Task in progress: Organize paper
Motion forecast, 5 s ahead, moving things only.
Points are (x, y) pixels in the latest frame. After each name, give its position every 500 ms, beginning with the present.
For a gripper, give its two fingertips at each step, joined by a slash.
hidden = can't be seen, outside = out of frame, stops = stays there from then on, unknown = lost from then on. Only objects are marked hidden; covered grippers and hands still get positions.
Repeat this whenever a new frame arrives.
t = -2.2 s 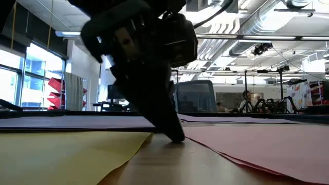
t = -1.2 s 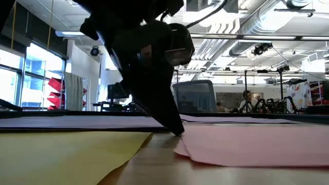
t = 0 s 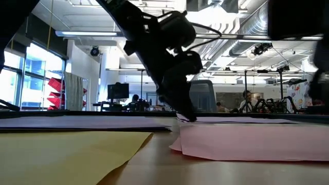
pink paper stack: (253, 143) (256, 144) (252, 136) (245, 149) (247, 149) (265, 150) (268, 150) (268, 150) (264, 149) (257, 146) (258, 146)
yellow paper sheet: (64, 156) (64, 156) (62, 156) (59, 156) stops
robot's left gripper: (194, 120)/(194, 120) (185, 131)/(185, 131) (176, 132)/(176, 132) (183, 104)/(183, 104) (236, 72)/(236, 72) (203, 115)/(203, 115) (152, 140)/(152, 140) (168, 145)/(168, 145) (172, 143)/(172, 143) (183, 141)/(183, 141) (182, 141)/(182, 141)
robot's right gripper: outside (285, 159)/(285, 159) outside outside outside outside outside outside outside outside outside

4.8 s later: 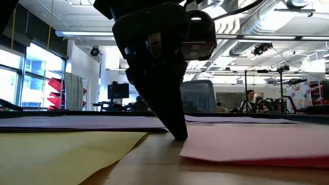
pink paper stack: (258, 145) (258, 147) (260, 147) (273, 147) (279, 145) (278, 148) (276, 151) (278, 150) stops
yellow paper sheet: (57, 156) (57, 156) (57, 156) (57, 156) (57, 156) (57, 156) (57, 156) (57, 156) (57, 156) (57, 156) (65, 157)
mixed-color paper stack: (78, 128) (78, 128) (78, 128) (78, 128) (78, 128) (78, 128) (78, 128) (78, 128) (79, 128) (82, 129) (90, 131)
purple paper sheet: (78, 123) (78, 123) (78, 123) (78, 123) (78, 123) (78, 123) (78, 123) (78, 123) (79, 123) (82, 124) (89, 126)
robot's left gripper: (182, 141)/(182, 141) (181, 141)/(181, 141) (190, 91)/(190, 91) (125, 23)/(125, 23) outside (58, 12)/(58, 12) (54, 6)/(54, 6) (66, 8)/(66, 8) (53, 89)/(52, 90) (33, 131)/(32, 131) (46, 128)/(46, 128)
robot's right gripper: outside outside outside outside outside outside outside (301, 68)/(301, 69) (150, 61)/(165, 75) (133, 101)/(152, 117) (126, 113)/(146, 128)

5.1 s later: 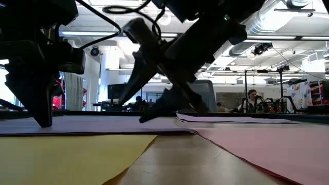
yellow paper sheet: (66, 158) (66, 158) (67, 158) (78, 159) (87, 158) (75, 159) stops
purple paper sheet: (90, 126) (90, 126) (89, 125) (88, 121) (88, 111) (90, 106) (90, 109) (91, 109) (92, 107) (86, 119) (83, 114)
robot's left gripper: (46, 128)/(46, 128) (43, 129)/(42, 128) (40, 129)/(39, 129) (39, 129)/(39, 129) (33, 128)/(32, 128) (42, 96)/(40, 95) (48, 91)/(45, 89) (40, 103)/(37, 101) (38, 102)/(36, 101) (37, 99)/(34, 98) (44, 51)/(40, 47)
robot's right gripper: (121, 106)/(139, 122) (112, 87)/(111, 89) (108, 139)/(108, 122) (113, 130)/(115, 121) (101, 104)/(101, 104) (98, 103)/(98, 103) (97, 105)/(101, 107) (98, 102)/(102, 107) (97, 94)/(101, 102) (110, 123)/(111, 124) (99, 109)/(99, 109)

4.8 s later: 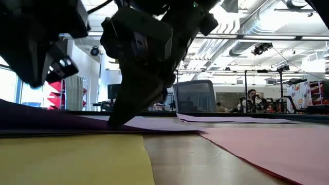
purple paper sheet: (85, 122) (80, 103) (84, 98) (89, 93) (90, 89) (125, 73) (189, 60) (209, 69) (224, 96) (226, 105) (227, 107)
robot's left gripper: (35, 84)/(32, 83) (59, 64)/(37, 51) (44, 90)/(25, 87) (40, 89)/(40, 89) (51, 80)/(51, 80) outside outside outside outside outside outside
robot's right gripper: (113, 128)/(113, 128) (89, 85)/(89, 85) (86, 68)/(86, 68) (80, 62)/(89, 70) (76, 86)/(84, 89) (132, 51)/(132, 51) (193, 31)/(193, 31) (205, 49)/(205, 49) (225, 99)/(225, 99) (225, 100)/(225, 100) (231, 105)/(231, 105)

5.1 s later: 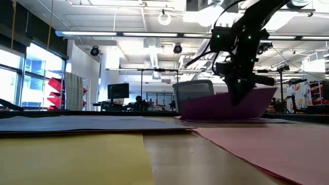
yellow paper sheet: (75, 159) (75, 159) (75, 159) (72, 159) (58, 158) (45, 157) (41, 157) (40, 155) (52, 157) stops
purple paper sheet: (228, 107) (229, 111) (230, 116) (231, 119) stops
blue paper sheet: (87, 125) (87, 125) (87, 125) (88, 122) (92, 109) (95, 97) (91, 126) (93, 126) (97, 117) (97, 114) (96, 112)
robot's left gripper: outside outside (81, 18)/(82, 9) (90, 94)/(92, 89) (77, 127)/(78, 124) (76, 129)/(76, 126) stops
robot's right gripper: (235, 106)/(232, 105) (255, 94)/(245, 93) (208, 38)/(197, 55) (146, 69)/(131, 66) (100, 145)/(97, 129) (73, 98)/(74, 94) (57, 123)/(63, 118) (27, 140)/(42, 121) (68, 121)/(78, 106) (60, 111)/(69, 107) (56, 111)/(56, 111)

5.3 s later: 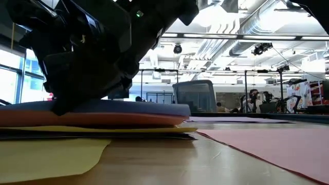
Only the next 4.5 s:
yellow paper sheet: (50, 157) (49, 159) (51, 159) (58, 161) (63, 159) (68, 158) (72, 156) stops
mixed-color paper stack: (91, 128) (94, 128) (96, 132) (100, 134) (97, 132) (95, 130) stops
blue paper sheet: (95, 110) (96, 109) (92, 116) (96, 114) (99, 95) (102, 77) (102, 70) (93, 101) (96, 100) (100, 102)
robot's left gripper: (75, 130)/(75, 127) (85, 112)/(86, 107) (78, 125)/(79, 123) (75, 125)/(75, 123) (101, 7)/(102, 3) outside outside outside outside outside
robot's right gripper: (59, 111)/(61, 112) (59, 110)/(60, 110) (53, 106)/(67, 112) (75, 116)/(75, 116) (99, 45)/(99, 45) (113, 26)/(113, 26) (106, 46)/(106, 46) (99, 89)/(99, 89) (101, 74)/(101, 74) (101, 92)/(101, 92)

